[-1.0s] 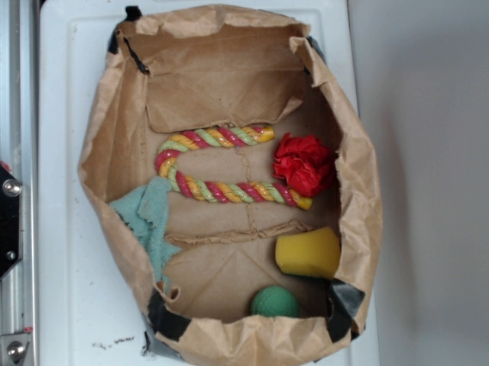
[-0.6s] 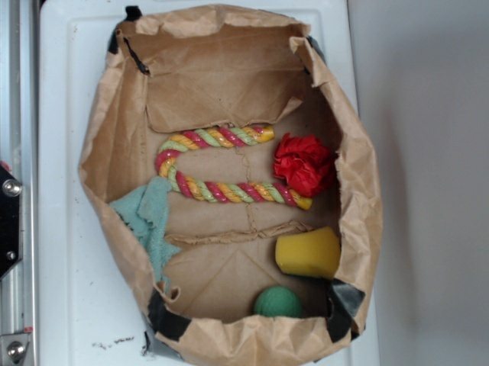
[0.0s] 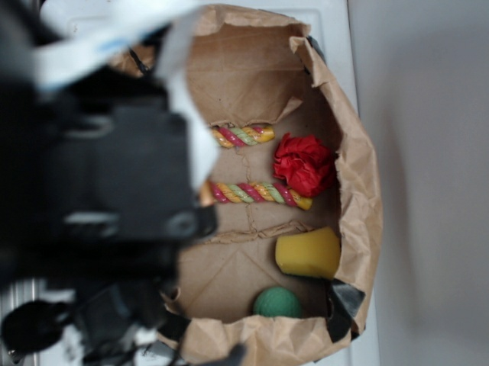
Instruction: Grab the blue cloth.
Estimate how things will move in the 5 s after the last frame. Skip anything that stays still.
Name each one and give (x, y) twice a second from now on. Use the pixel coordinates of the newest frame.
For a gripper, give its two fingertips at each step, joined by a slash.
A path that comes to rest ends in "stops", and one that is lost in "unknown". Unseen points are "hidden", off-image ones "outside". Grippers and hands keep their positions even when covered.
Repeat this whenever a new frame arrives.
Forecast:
light blue cloth: hidden (147, 227) (147, 227) (147, 227) (147, 227) (146, 227) (144, 228) (142, 229) (141, 230) (146, 223) (165, 203)
black robot gripper: (126, 202)/(126, 286) (196, 154)/(193, 235) (187, 153)/(183, 229) (184, 156)/(181, 232) (202, 160)/(199, 233) (186, 166)/(181, 234) (165, 175)/(159, 239) (154, 185)/(149, 237) (148, 206)/(146, 226) (141, 171)/(139, 192) (152, 155)/(150, 176)

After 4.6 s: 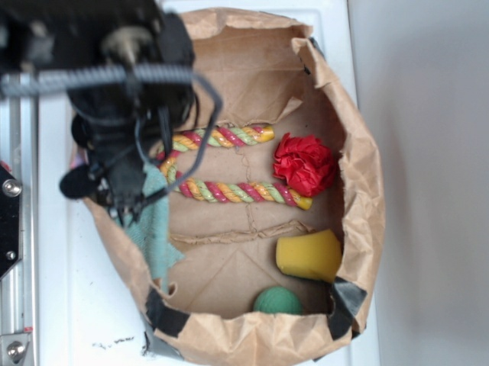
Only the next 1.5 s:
light blue cloth: (147, 221) (170, 198) (194, 175) (212, 157)
black robot gripper: (139, 164)/(138, 185) (155, 152)/(154, 174) (171, 141)/(170, 162) (183, 131)/(183, 153)

